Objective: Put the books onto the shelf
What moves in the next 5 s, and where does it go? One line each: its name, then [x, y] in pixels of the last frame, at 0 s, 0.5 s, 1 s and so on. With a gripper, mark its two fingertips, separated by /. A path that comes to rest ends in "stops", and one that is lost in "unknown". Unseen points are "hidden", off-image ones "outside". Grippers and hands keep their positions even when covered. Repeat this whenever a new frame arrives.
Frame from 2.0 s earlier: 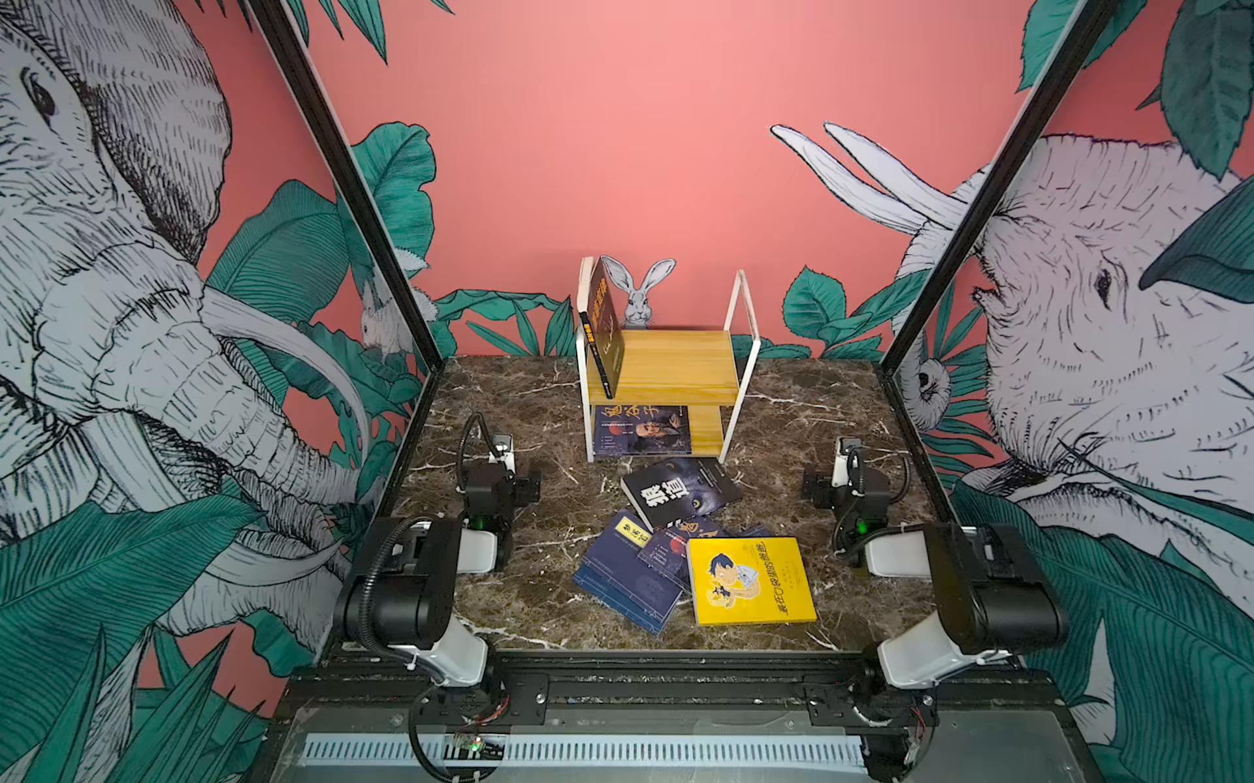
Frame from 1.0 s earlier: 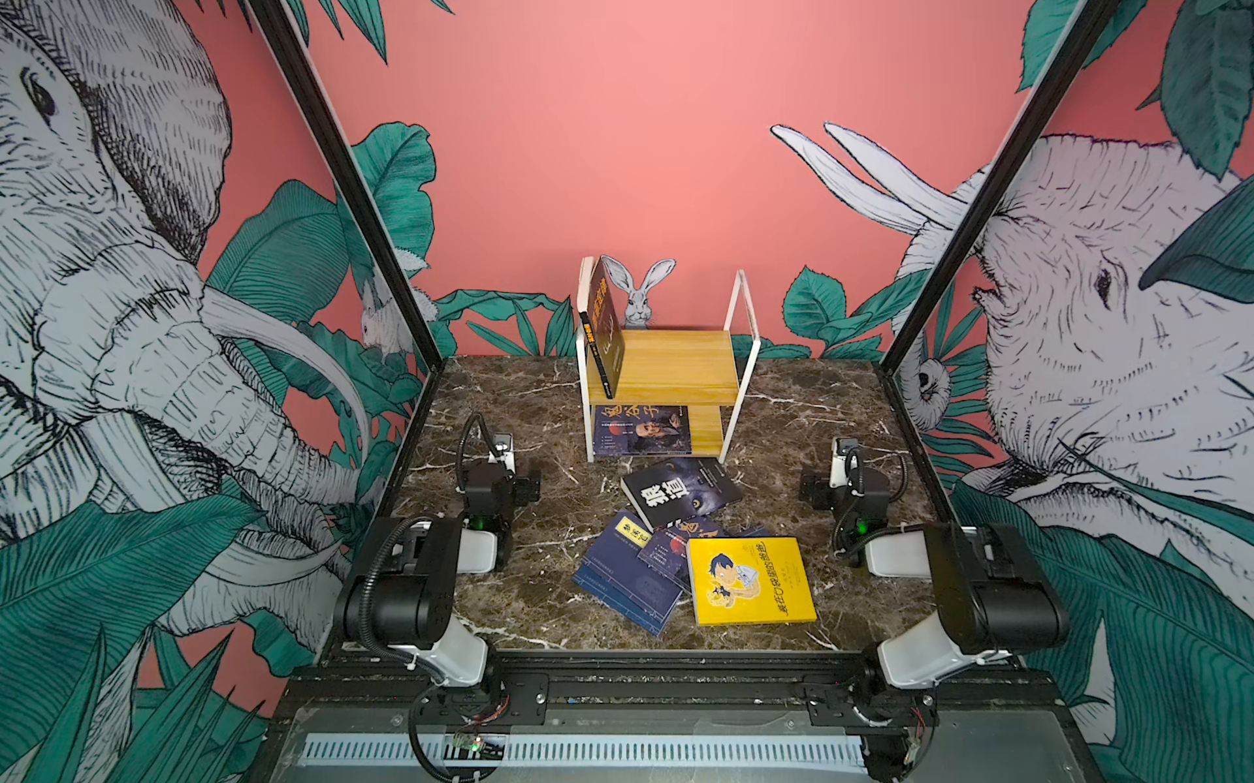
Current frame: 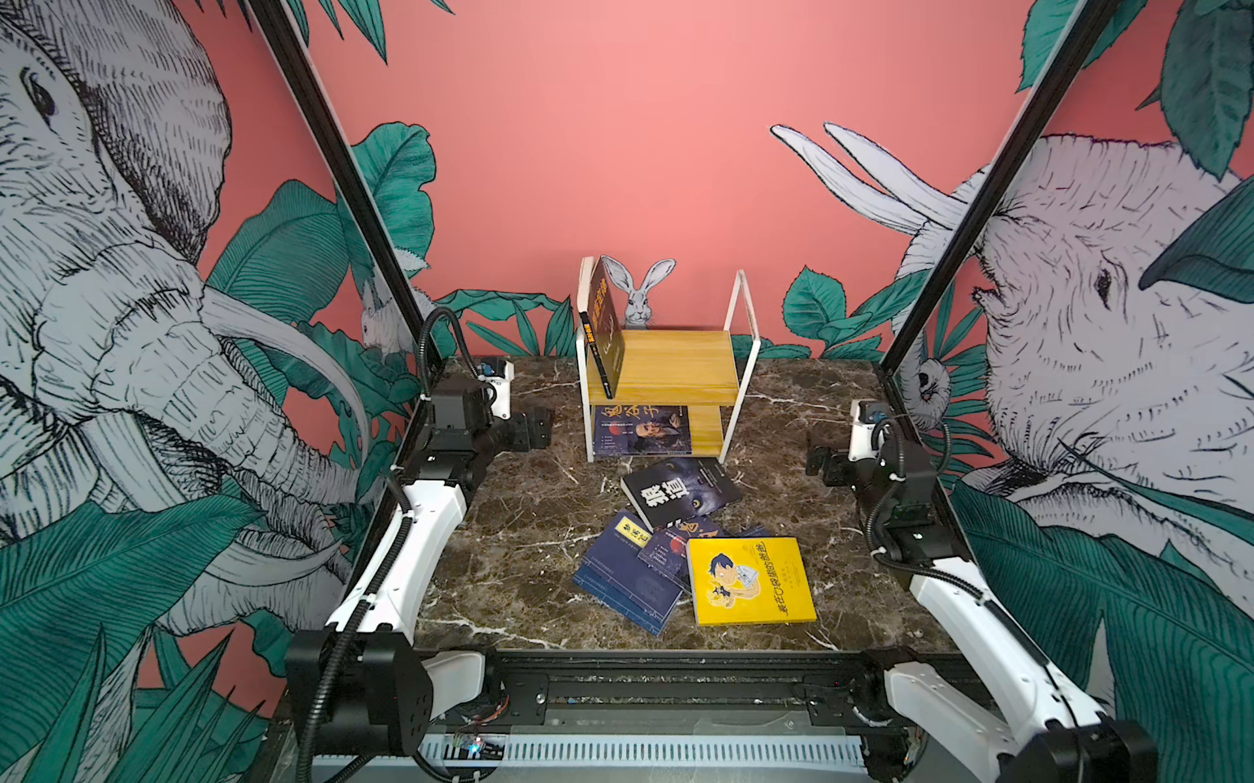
yellow cartoon book: [750, 581] [750, 581] [749, 580] [741, 576] [732, 571] [733, 570] [732, 569] [723, 559] [715, 539] [703, 500] [703, 456]
robot's left gripper: [508, 412]/[554, 413] [622, 486]/[648, 489] [666, 525]/[690, 531] [668, 534]/[691, 539] [672, 546]/[696, 550] [669, 551]/[691, 553] [670, 550]/[692, 553] [667, 546]/[687, 548] [660, 539]/[691, 545] [612, 472]/[641, 471] [584, 444]/[602, 438]
robot's right gripper: [808, 431]/[859, 430] [784, 515]/[823, 525] [787, 556]/[820, 577] [776, 576]/[807, 599] [754, 565]/[781, 586] [769, 575]/[802, 600] [761, 584]/[785, 606] [766, 576]/[775, 585] [764, 546]/[769, 551] [752, 498]/[754, 501] [758, 451]/[758, 454]

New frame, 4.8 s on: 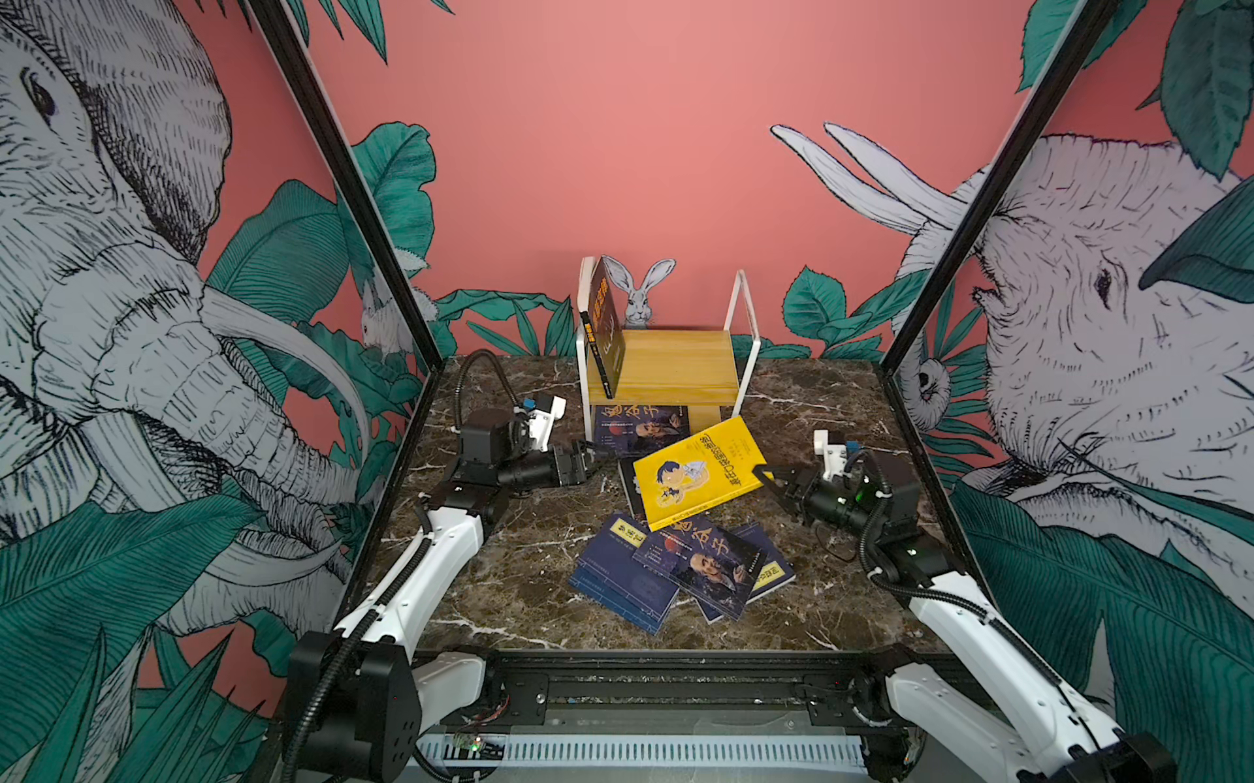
yellow cartoon book: [703, 472] [701, 433] [678, 427] [662, 425] [651, 431] [644, 439] [641, 447] [639, 455] stops
robot's left gripper: [591, 457]/[614, 453] [586, 437]/[600, 427] [604, 442]/[613, 428] [609, 442]/[616, 430] [595, 431]/[597, 429] [595, 432]/[596, 430] [595, 437]/[597, 434] stops
robot's right gripper: [754, 470]/[755, 473] [761, 437]/[760, 440] [738, 428]/[738, 431] [716, 433]/[715, 436] [707, 444]/[707, 446] [699, 445]/[699, 447] [740, 446]/[752, 456] [715, 484]/[751, 474] [658, 520]/[688, 486] [640, 515]/[659, 487] [648, 489]/[662, 472]

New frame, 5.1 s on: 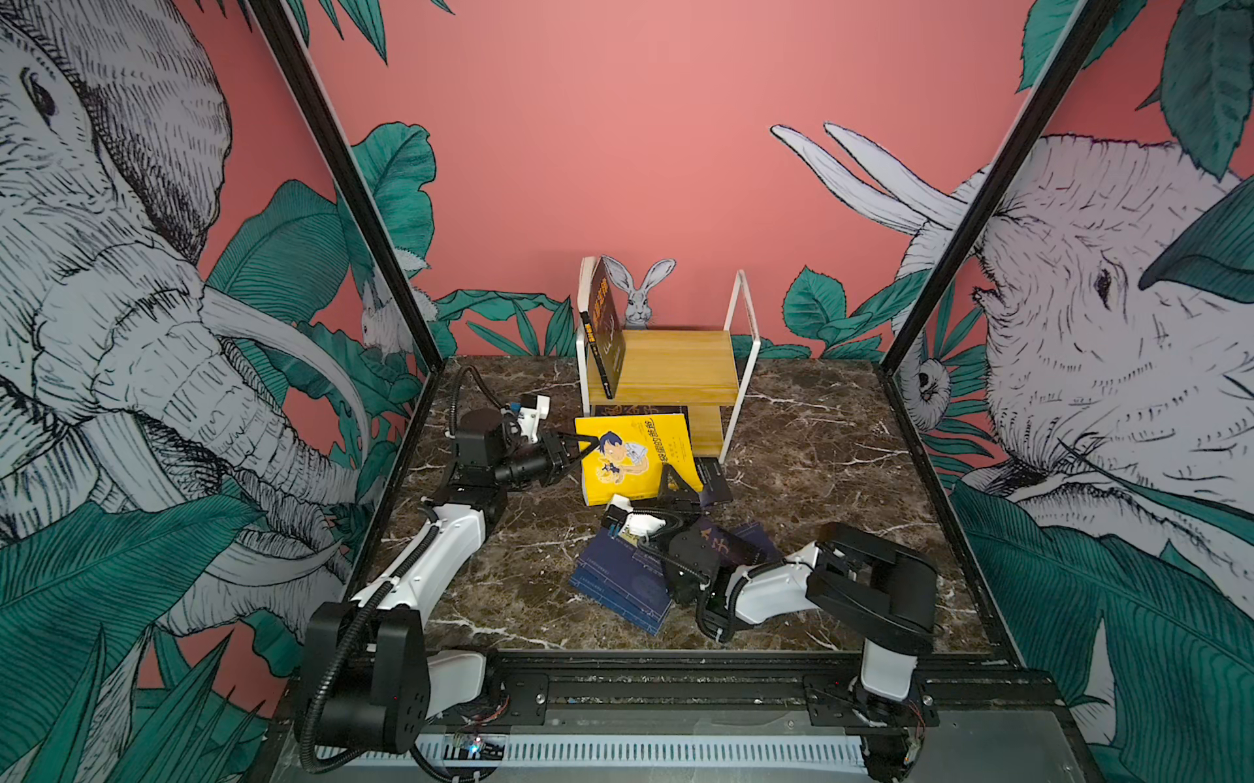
yellow cartoon book: [639, 458] [635, 456] [642, 461] [661, 452] [678, 393] [680, 323] [654, 326] [647, 325] [643, 325] [635, 325] [621, 325]
robot's left gripper: [595, 444]/[597, 441] [593, 443]/[595, 440] [584, 453]/[600, 435] [556, 447]/[581, 438] [523, 418]/[563, 425] [506, 426]/[551, 434] [522, 430]/[564, 440] stops
robot's right gripper: [649, 484]/[664, 467] [632, 475]/[642, 464] [633, 473]/[636, 470] [660, 472]/[663, 469] [682, 420]/[688, 418] [670, 346]/[676, 346] [643, 337]/[648, 338] [641, 337]/[646, 338] [626, 326]/[644, 329] [625, 329]/[632, 330] [608, 326]/[615, 326]

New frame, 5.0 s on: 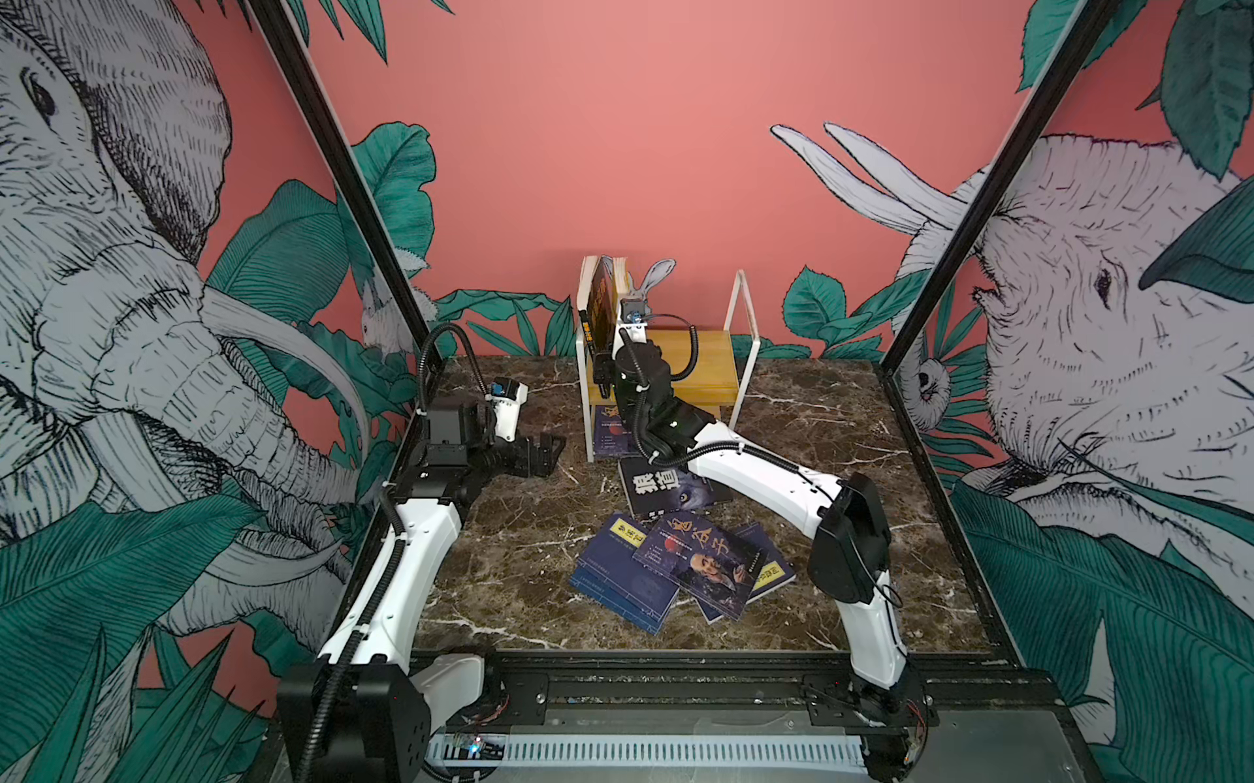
robot's left gripper: [520, 433]/[563, 441] [520, 432]/[563, 440] [520, 432]/[563, 440] [520, 428]/[562, 434] [521, 429]/[562, 434] [497, 348]/[542, 350] [517, 315]/[557, 309] [542, 314]/[581, 308] [557, 331]/[594, 322] [562, 334]/[599, 324] [567, 337]/[603, 326]
robot's right gripper: [608, 326]/[615, 326] [600, 322]/[619, 321] [588, 339]/[613, 335] [579, 349]/[605, 341] [684, 330]/[684, 330] [652, 331]/[652, 331] [632, 311]/[632, 311] [618, 307]/[618, 307] [615, 295]/[615, 295] [617, 292]/[617, 292] [620, 279]/[620, 279]

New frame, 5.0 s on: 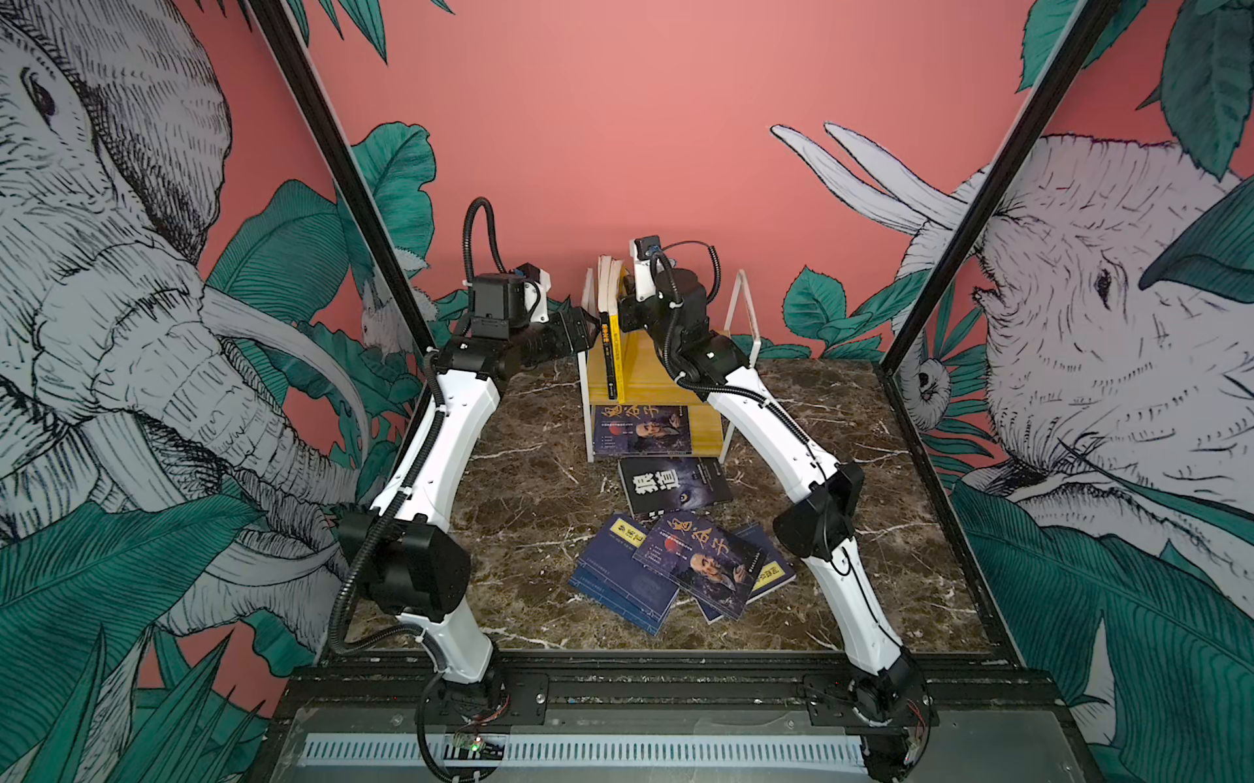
robot's left gripper: [567, 337]/[603, 326] [565, 344]/[601, 331] [523, 330]/[567, 325] [506, 338]/[553, 343] [531, 393]/[572, 404] [559, 356]/[597, 381] [566, 334]/[604, 362] [564, 336]/[603, 361] [551, 384]/[593, 405] [585, 481]/[615, 481] [612, 518]/[640, 511]
robot's right gripper: [620, 279]/[620, 279] [614, 280]/[614, 280] [599, 296]/[599, 296] [619, 315]/[619, 315] [650, 321]/[650, 321] [633, 320]/[633, 320] [631, 316]/[631, 316] [628, 316]/[628, 316] [672, 320]/[672, 320] [746, 394]/[757, 393] [766, 471]/[791, 476]

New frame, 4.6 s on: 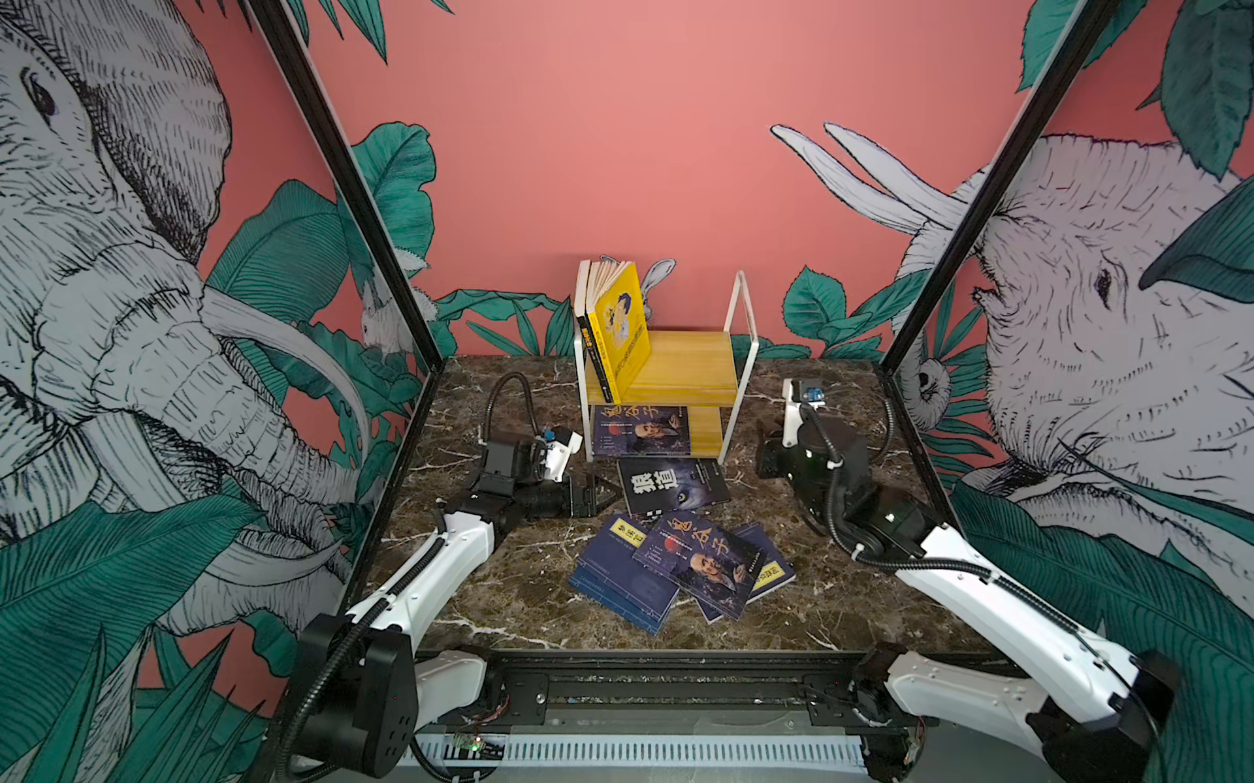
purple book with portrait: [699, 560] [699, 560] [699, 560] [699, 560] [701, 560] [709, 558] [710, 555] [712, 545] [696, 519] [671, 491] [664, 475]
robot's left gripper: [592, 495]/[621, 493] [616, 521]/[643, 513] [641, 535]/[664, 527] [638, 544]/[664, 534] [646, 546]/[667, 535] [664, 544]/[678, 533] [677, 544]/[681, 541] [679, 537]/[682, 535] [658, 510]/[660, 508] [639, 492]/[642, 490] [628, 474]/[629, 472]
robot's right gripper: [756, 420]/[770, 420] [766, 492]/[797, 501] [755, 535]/[790, 551] [746, 547]/[779, 562] [733, 550]/[763, 564] [737, 553]/[766, 567] [733, 550]/[762, 564] [750, 526]/[782, 536] [754, 498]/[793, 501] [730, 492]/[772, 481] [663, 525]/[693, 498]

